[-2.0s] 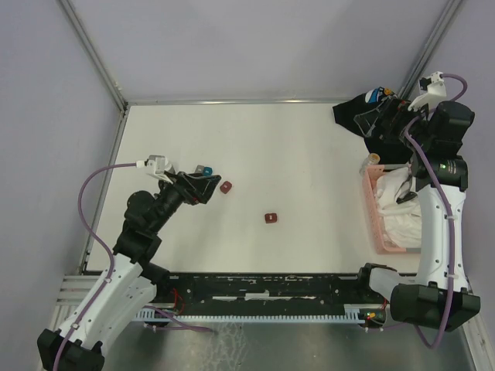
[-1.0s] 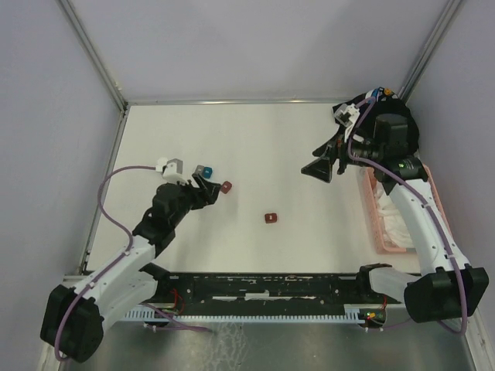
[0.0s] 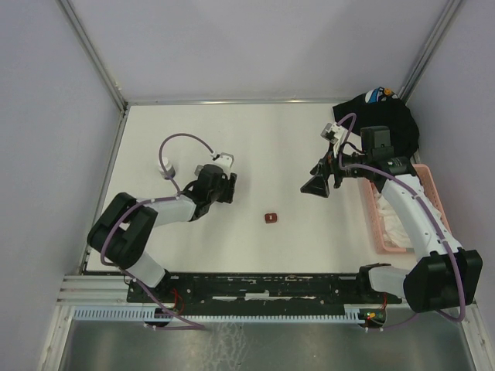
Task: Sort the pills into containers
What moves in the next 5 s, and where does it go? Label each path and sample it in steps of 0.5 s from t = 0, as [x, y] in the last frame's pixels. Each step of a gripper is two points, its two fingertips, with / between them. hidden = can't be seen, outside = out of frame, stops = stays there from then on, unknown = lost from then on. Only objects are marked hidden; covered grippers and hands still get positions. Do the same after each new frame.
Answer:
red pill box with flip lid: hidden hidden hidden hidden hidden hidden hidden [255, 212] [269, 241] stops
robot's left gripper: [221, 187]/[233, 191] [221, 185]/[234, 189] [230, 188]/[241, 192] [230, 191]/[242, 196] [232, 190]/[245, 192] [233, 185]/[244, 187] [237, 188]/[243, 190] [252, 211]/[256, 216] [268, 239]/[268, 247] [270, 231]/[270, 245] [251, 219]/[264, 241]
robot's right gripper: [301, 188]/[311, 172] [302, 188]/[311, 172] [302, 188]/[310, 172] [302, 189]/[310, 173] [302, 189]/[310, 173] [302, 190]/[310, 174] [302, 190]/[310, 174] [301, 202]/[304, 179] [305, 212]/[304, 185] [306, 214]/[304, 187] [310, 232]/[300, 204]

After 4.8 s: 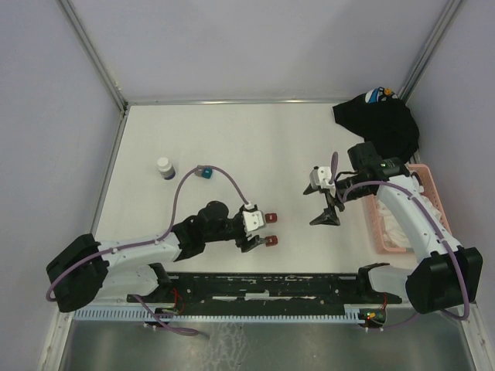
robot's left gripper: [262, 220]/[267, 240] [248, 227]/[258, 240] [229, 217]/[241, 221] [223, 220]/[236, 223] stops
robot's right gripper: [309, 222]/[303, 194] [304, 246]/[289, 222] [289, 247]/[268, 239] [281, 242]/[263, 239] [277, 240]/[260, 237] [277, 243]/[263, 241] [275, 242]/[263, 237] [280, 236]/[274, 224] [281, 242]/[275, 225] [289, 250]/[279, 231] [284, 248]/[275, 230]

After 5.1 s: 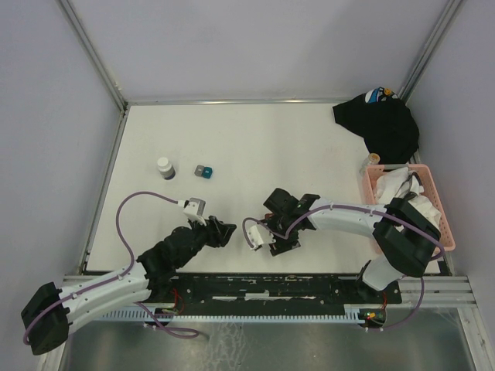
red pill box with flip lid: hidden hidden hidden [270, 201] [269, 201] [269, 202] [269, 202] [269, 202] [267, 203] [264, 206] [263, 209]
robot's left gripper: [223, 222]/[235, 224] [223, 221]/[235, 224] [239, 219]/[248, 233] [251, 205]/[265, 232] [261, 193]/[275, 211] [266, 192]/[278, 206] [269, 195]/[277, 205] [270, 198]/[275, 204] [270, 198]/[275, 205] [265, 202]/[270, 209] [261, 207]/[266, 215]
robot's right gripper: [284, 248]/[275, 231] [281, 244]/[277, 233] [273, 218]/[273, 207] [271, 206]/[273, 202] stops

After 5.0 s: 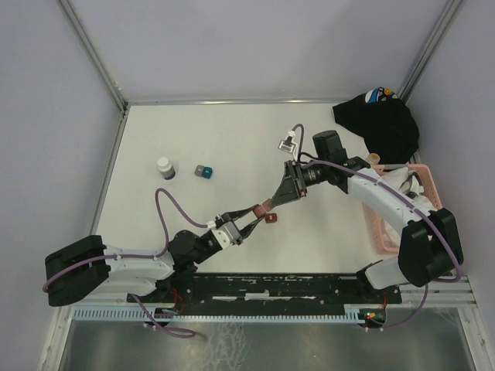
red pill box with flip lid: [263, 209] [264, 209] [266, 209] [275, 206] [282, 204] [283, 203] [282, 204] [279, 207] [280, 207] stops
robot's left gripper: [261, 207]/[265, 215] [261, 208]/[266, 216] [259, 205]/[268, 219] [232, 197]/[247, 216] [256, 196]/[275, 196] [263, 203]/[282, 204] [261, 209]/[277, 211] [257, 208]/[269, 210] [255, 210]/[263, 212] [279, 218]/[280, 218] [280, 212]/[280, 212]
robot's right gripper: [270, 204]/[270, 203] [272, 203]/[272, 202] [271, 201]/[271, 201] [283, 198]/[283, 198] [289, 195]/[289, 195] stops

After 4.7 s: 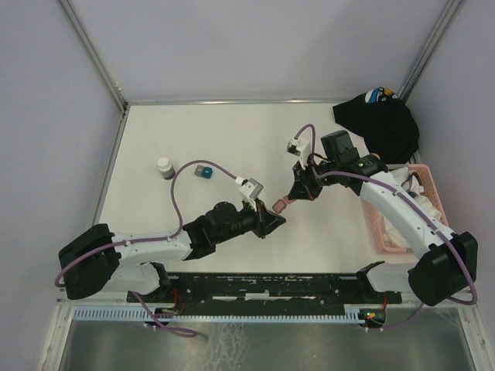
red pill box with flip lid: [282, 204] [282, 205] [282, 205] [284, 205] [286, 203] [289, 196] [290, 201] stops
robot's left gripper: [284, 218]/[285, 219] [277, 209]/[277, 209] [277, 209]/[277, 209] [272, 213]/[273, 214] [254, 220]/[259, 225] [243, 222]/[248, 227] [240, 224]/[245, 229] [240, 224]/[245, 229] [242, 225]/[247, 228] [267, 228]/[269, 229] [272, 223]/[273, 223]
robot's right gripper: [289, 196]/[289, 196] [287, 198]/[287, 198] [284, 203]/[284, 203] [287, 200]/[287, 200] [292, 196]/[292, 196] [294, 191]/[294, 191] [290, 193]/[290, 192] [286, 190]/[287, 184] [296, 190]/[299, 185] [301, 193]/[303, 190] [306, 188]/[308, 185]

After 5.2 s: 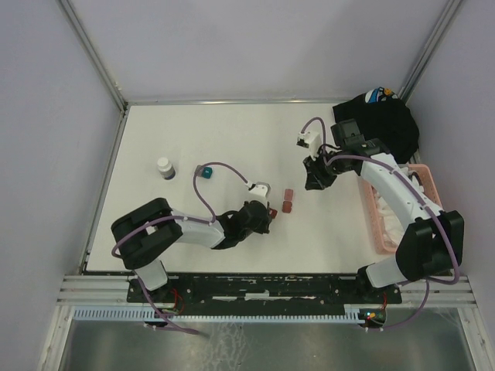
red pill box with white mark: [271, 213] [271, 209] [271, 205] hidden [271, 189] stops
clear pill bottle: hidden hidden hidden hidden hidden [370, 163] [370, 163] [370, 163] [357, 160] [343, 157] [309, 195]
robot's left gripper: [268, 218]/[270, 218] [266, 196]/[268, 196] [269, 212]/[271, 213] [272, 213]/[274, 213] [262, 194]/[265, 194] [251, 193]/[268, 201] [231, 207]/[246, 220] [228, 204]/[243, 218] [231, 206]/[245, 221] [245, 216]/[256, 237] [268, 206]/[282, 234]
robot's right gripper: [306, 187]/[309, 184] [315, 180]/[318, 177] [317, 176]/[320, 172] [317, 175]/[320, 172] [324, 172]/[328, 168] [349, 161]/[373, 151] [361, 155]/[381, 148] [365, 161]/[382, 156] [367, 162]/[378, 159] [350, 154]/[358, 148] [313, 204]/[312, 191]

